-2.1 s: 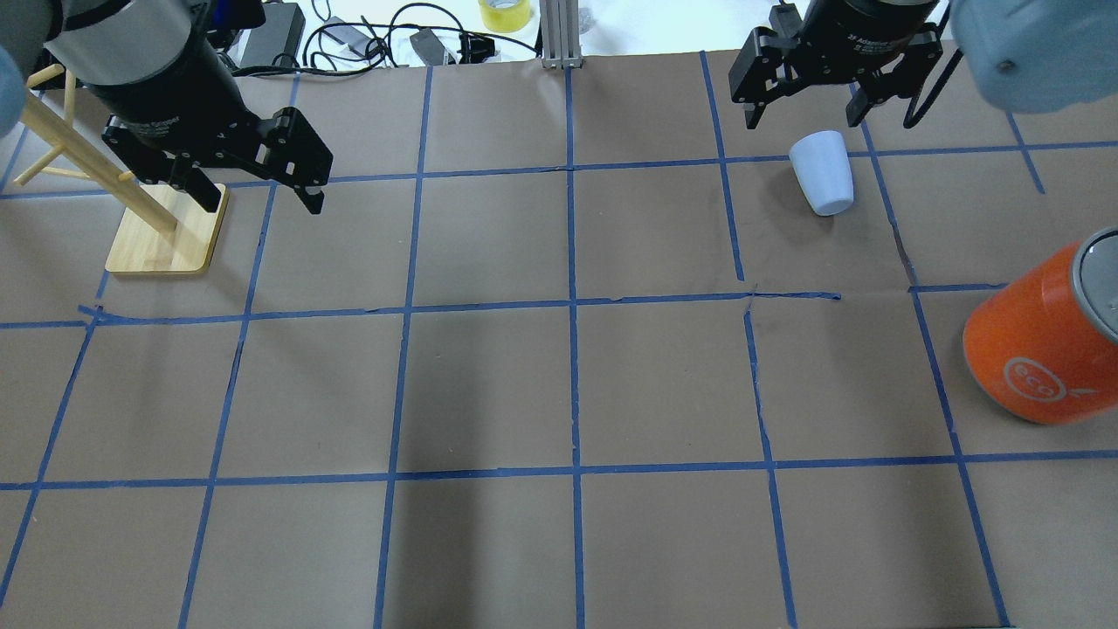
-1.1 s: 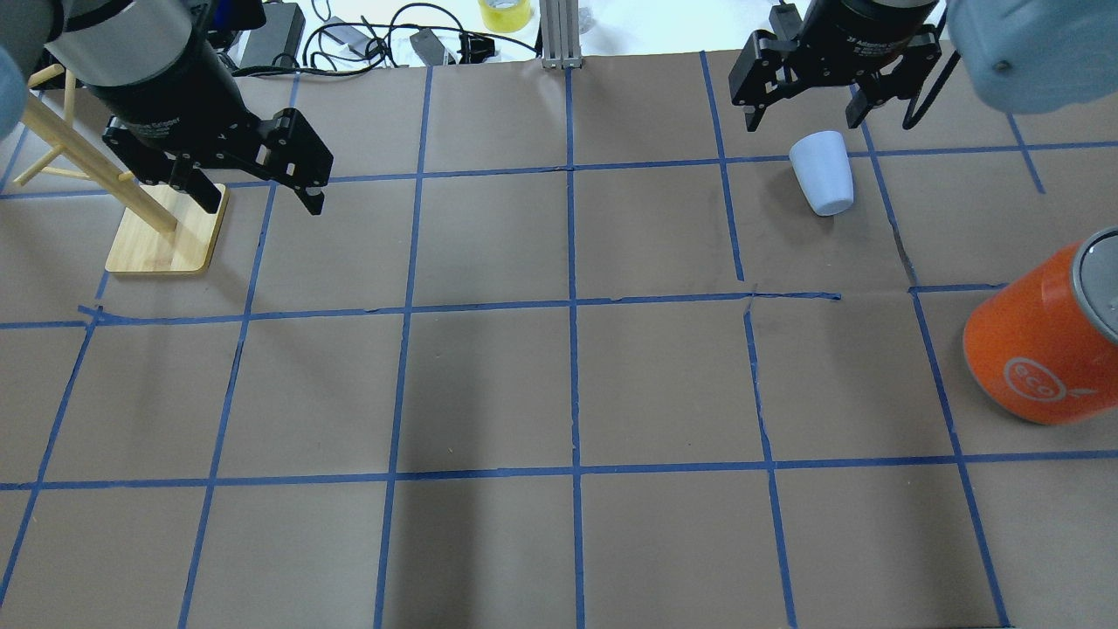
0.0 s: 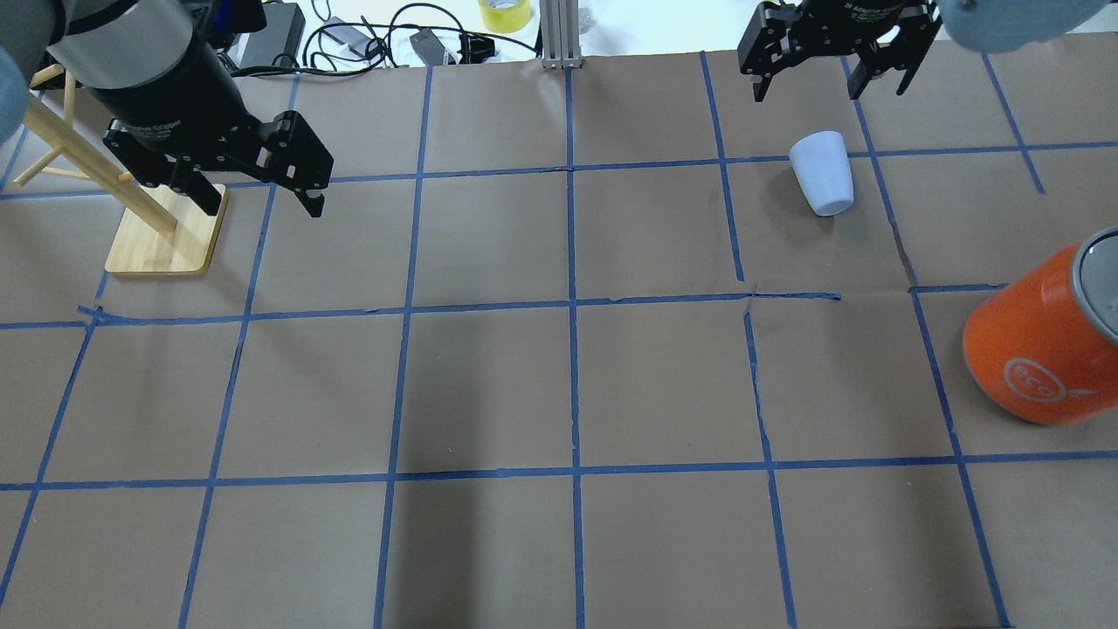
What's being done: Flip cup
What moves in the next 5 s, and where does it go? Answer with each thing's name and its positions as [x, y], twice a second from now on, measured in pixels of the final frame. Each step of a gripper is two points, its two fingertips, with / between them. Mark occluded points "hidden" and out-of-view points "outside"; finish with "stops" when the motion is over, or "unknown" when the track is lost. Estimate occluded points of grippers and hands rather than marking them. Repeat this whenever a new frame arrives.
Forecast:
pale blue cup: [823, 173] [823, 173] [824, 173] [824, 171] [807, 162] [712, 149] [602, 169] [543, 193] [542, 241] [535, 252] [532, 246]
robot's right gripper: [800, 97]/[879, 97] [813, 132]/[876, 130] [801, 161]/[856, 157] [795, 173]/[849, 170] [788, 159]/[837, 154] [674, 154]/[719, 136] [558, 194]/[584, 153] [524, 237]/[524, 188] [535, 277]/[528, 229] [535, 281]/[527, 226] [547, 255]/[540, 194]

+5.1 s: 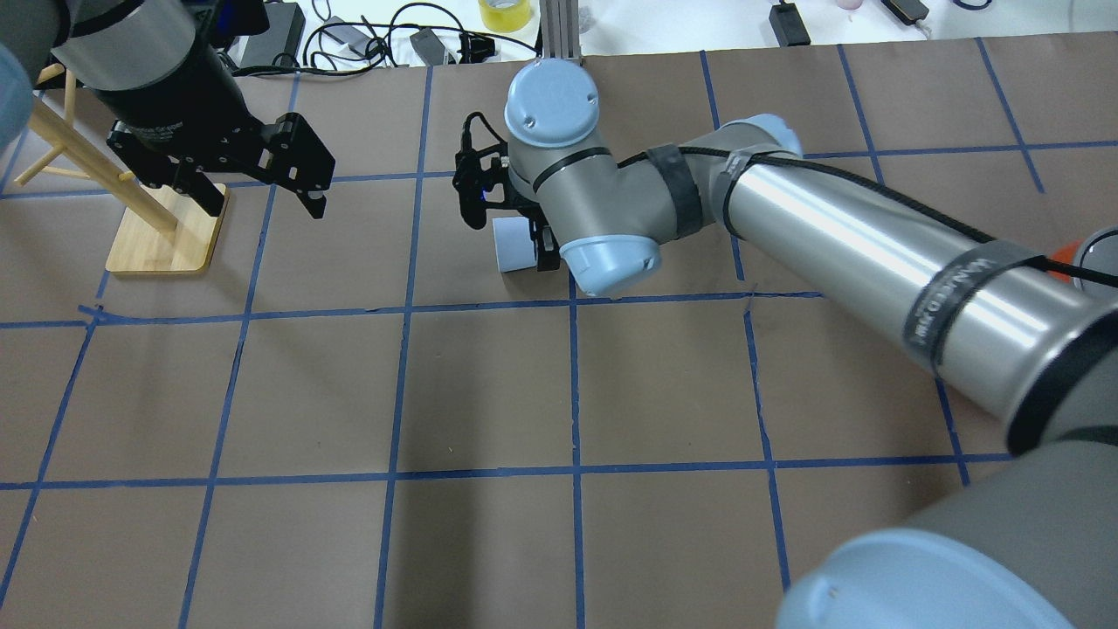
pale blue cup: [531, 245] [531, 245] [531, 245] [531, 245] [531, 245] [531, 245] [531, 245] [528, 244] [523, 227] [498, 178] [410, 176]
robot's left gripper: [227, 210]/[319, 210] [307, 177]/[388, 162] [390, 187]/[451, 165] [442, 209]/[487, 179] [466, 230]/[504, 198] [484, 233]/[517, 194] [495, 235]/[522, 197] [510, 222]/[521, 205] [512, 199]/[514, 197] [494, 124]/[495, 122] [409, 136]/[411, 134]
robot's right gripper: [558, 243]/[552, 180] [660, 177]/[668, 107] [732, 140]/[768, 69] [788, 139]/[859, 86] [813, 149]/[906, 114] [792, 140]/[893, 132] [767, 125]/[864, 129] [769, 126]/[866, 130] [772, 127]/[869, 131] stops

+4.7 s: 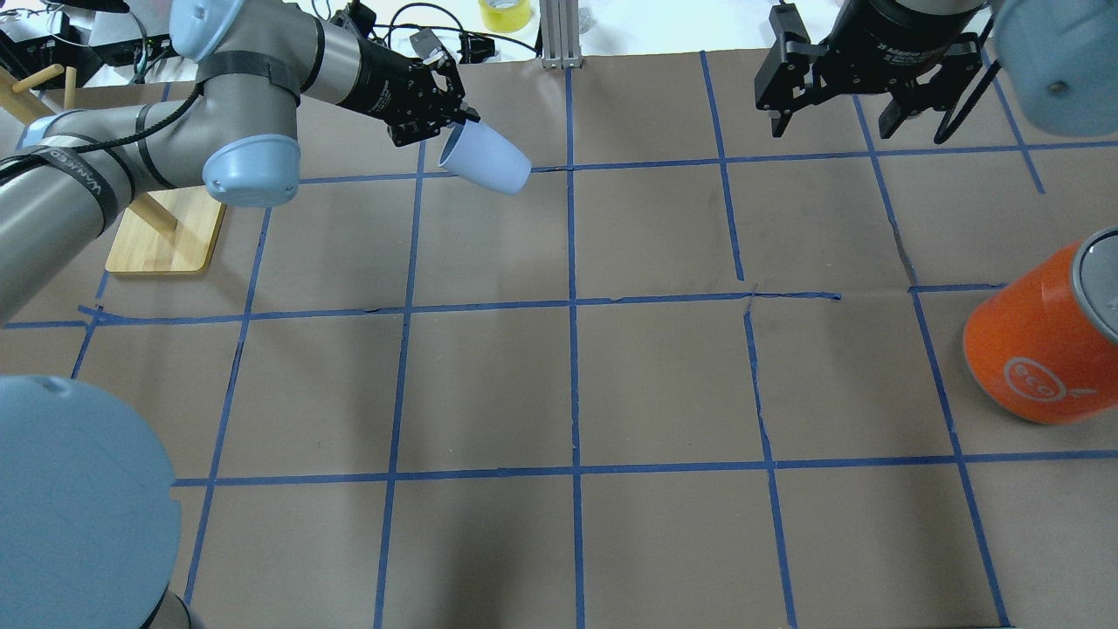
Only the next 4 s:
pale blue cup: [486, 157] [368, 186] [321, 204] [320, 203] [329, 212] stops
robot's left gripper: [475, 120]/[476, 118] [374, 151]/[377, 150] [339, 177]/[342, 177] [338, 175]/[341, 175] [325, 171]/[367, 168] [310, 173]/[378, 167] [306, 195]/[393, 188] [263, 212]/[362, 207] [234, 204]/[334, 199]

